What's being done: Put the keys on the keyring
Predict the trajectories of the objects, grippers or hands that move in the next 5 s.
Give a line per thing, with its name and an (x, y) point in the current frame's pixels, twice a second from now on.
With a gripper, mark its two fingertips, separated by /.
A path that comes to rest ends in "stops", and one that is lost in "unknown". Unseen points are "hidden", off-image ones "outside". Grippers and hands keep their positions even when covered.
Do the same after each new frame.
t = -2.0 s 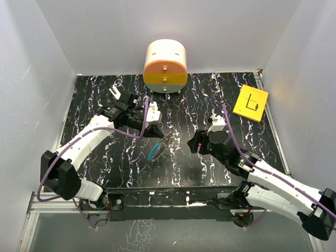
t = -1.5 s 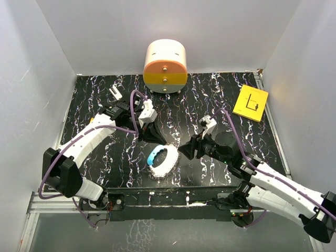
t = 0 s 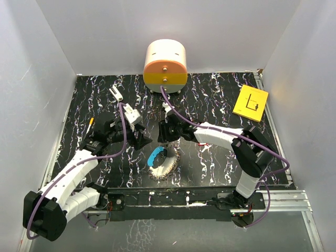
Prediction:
metal keyring holder with blue handle: (164, 163) (164, 163) (166, 162) (168, 162) (169, 161) (169, 161) (169, 161) (169, 161) (170, 161) (169, 161) (165, 152)
robot's left gripper: (145, 129)/(152, 140) (144, 130)/(152, 141) (144, 130)/(152, 140) (144, 130)/(152, 141) (144, 130)/(152, 140) (144, 131)/(153, 142) (145, 131)/(153, 145) (145, 132)/(154, 146) (146, 132)/(154, 145) (151, 131)/(158, 145) (154, 126)/(161, 141)
robot's right gripper: (158, 140)/(164, 139) (160, 142)/(166, 141) (165, 145)/(171, 144) (168, 145)/(174, 144) (173, 141)/(179, 140) (171, 145)/(175, 143) (171, 148)/(175, 146) (173, 148)/(176, 147) (175, 147)/(176, 147) (176, 142)/(176, 142) (170, 144)/(171, 143)

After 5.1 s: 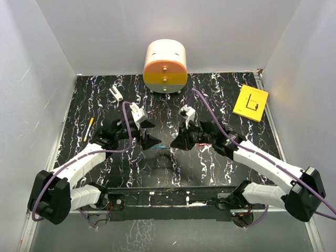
metal keyring holder with blue handle: (164, 149) (178, 134) (192, 119) (228, 109) (229, 104) (230, 111) (229, 116) (228, 114) stops
robot's left gripper: (156, 126)/(162, 141) (158, 124)/(163, 139) (172, 119)/(177, 130) (196, 125)/(204, 133) (201, 130)/(212, 139) (199, 132)/(209, 139) (203, 140)/(212, 146) (203, 138)/(211, 144) (206, 137)/(208, 139) (205, 137)/(207, 139) (202, 139)/(204, 140)
robot's right gripper: (170, 145)/(171, 144) (171, 145)/(172, 144) (200, 111)/(201, 111) (232, 99)/(233, 99) (242, 94)/(243, 94) (243, 97)/(245, 98) (242, 99)/(244, 100) (243, 101)/(244, 102) (241, 102)/(242, 102) stops

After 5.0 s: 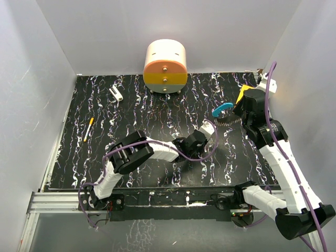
metal keyring holder with blue handle: (226, 114) (226, 118) (225, 119) (223, 119) (224, 119) (224, 119) (223, 118) (221, 120) (206, 128) (186, 146) (178, 159)
key with red tag: hidden hidden (193, 147) (193, 148) (194, 148) (194, 149) (195, 149) (190, 147) (173, 130) (163, 117) (161, 121)
robot's left gripper: (202, 139)/(204, 140) (196, 141)/(196, 142) (190, 140)/(191, 141) (189, 143)/(190, 144) (192, 147)/(194, 149) (192, 146)/(194, 148) (192, 147)/(193, 149) (193, 148)/(193, 148) (174, 115)/(174, 115) (157, 108)/(157, 109) (161, 119)/(161, 119)
robot's right gripper: (240, 102)/(241, 103) (238, 105)/(239, 106) (237, 105)/(238, 106) (236, 106)/(237, 106) (236, 105)/(237, 106) (236, 106)/(237, 106) (236, 106)/(237, 107) (235, 106)/(237, 107) (213, 116)/(214, 116) (191, 134)/(191, 134) (183, 147)/(183, 147)

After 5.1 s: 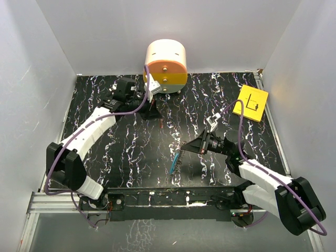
metal keyring holder with blue handle: (176, 162) (173, 154) (175, 153) (172, 149) (169, 149) (167, 147) stops
key with red tag: (161, 122) (165, 118) (164, 124) (165, 129) stops
robot's left gripper: (162, 116)/(162, 116) (165, 112)/(165, 113) (165, 119)/(165, 119) (165, 120)/(165, 121) (168, 125)/(168, 126) stops
robot's right gripper: (182, 146)/(182, 146) (179, 137)/(179, 137) (178, 135)/(178, 135) (176, 131)/(176, 131) (173, 129)/(173, 130) stops

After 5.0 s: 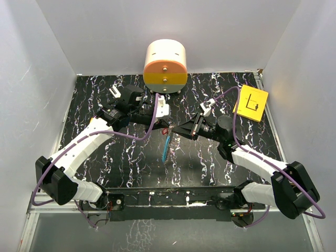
metal keyring holder with blue handle: (167, 147) (166, 150) (165, 151) (165, 153) (165, 154) (166, 156) (166, 158) (164, 161) (164, 162) stops
key with red tag: (166, 131) (166, 131) (165, 131) (166, 133) (166, 135) (166, 136) (165, 138) (163, 141) (162, 143) (161, 144) (161, 145)
robot's left gripper: (170, 126)/(170, 127) (169, 126)/(169, 127) (170, 127)/(170, 127) (170, 127)/(170, 128) (167, 124)/(168, 127) (166, 124)/(166, 129) (167, 129)/(167, 133) (167, 133)/(166, 137) (167, 135)/(166, 139) (166, 137)/(166, 140) (165, 141)/(164, 142)
robot's right gripper: (172, 129)/(172, 129) (171, 131)/(171, 131) (171, 131)/(171, 132) (171, 134)/(171, 134) (171, 134)/(171, 135) (171, 136)/(171, 136) (170, 138)/(170, 139) (169, 140)/(169, 141) (167, 141)/(167, 141) stops

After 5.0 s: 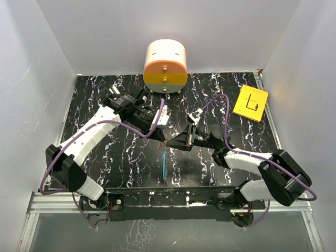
metal keyring holder with blue handle: (165, 164) (162, 164) (159, 165) (157, 166) (156, 168) (154, 170) (152, 174) (150, 173) (148, 167) (148, 159) (154, 149)
key with red tag: (161, 145) (159, 145) (158, 145) (156, 145) (155, 145) (154, 147) (154, 152) (153, 150) (151, 142) (150, 133) (152, 123)
robot's left gripper: (165, 141)/(164, 142) (165, 141)/(164, 141) (165, 141)/(165, 142) (165, 142)/(165, 143) (164, 142)/(163, 143) (163, 145)/(163, 145) (166, 144)/(164, 146) (166, 109)/(166, 112) (160, 117)/(161, 119) (148, 115)/(154, 124) (152, 125)/(154, 129)
robot's right gripper: (166, 142)/(166, 143) (166, 142)/(166, 143) (164, 145)/(164, 145) (162, 146)/(162, 147) (161, 147)/(161, 148) (158, 150)/(158, 150) (156, 154)/(156, 155) (152, 150)/(152, 151) (152, 147)/(152, 148) (153, 138)/(152, 138) (153, 129)/(153, 129)

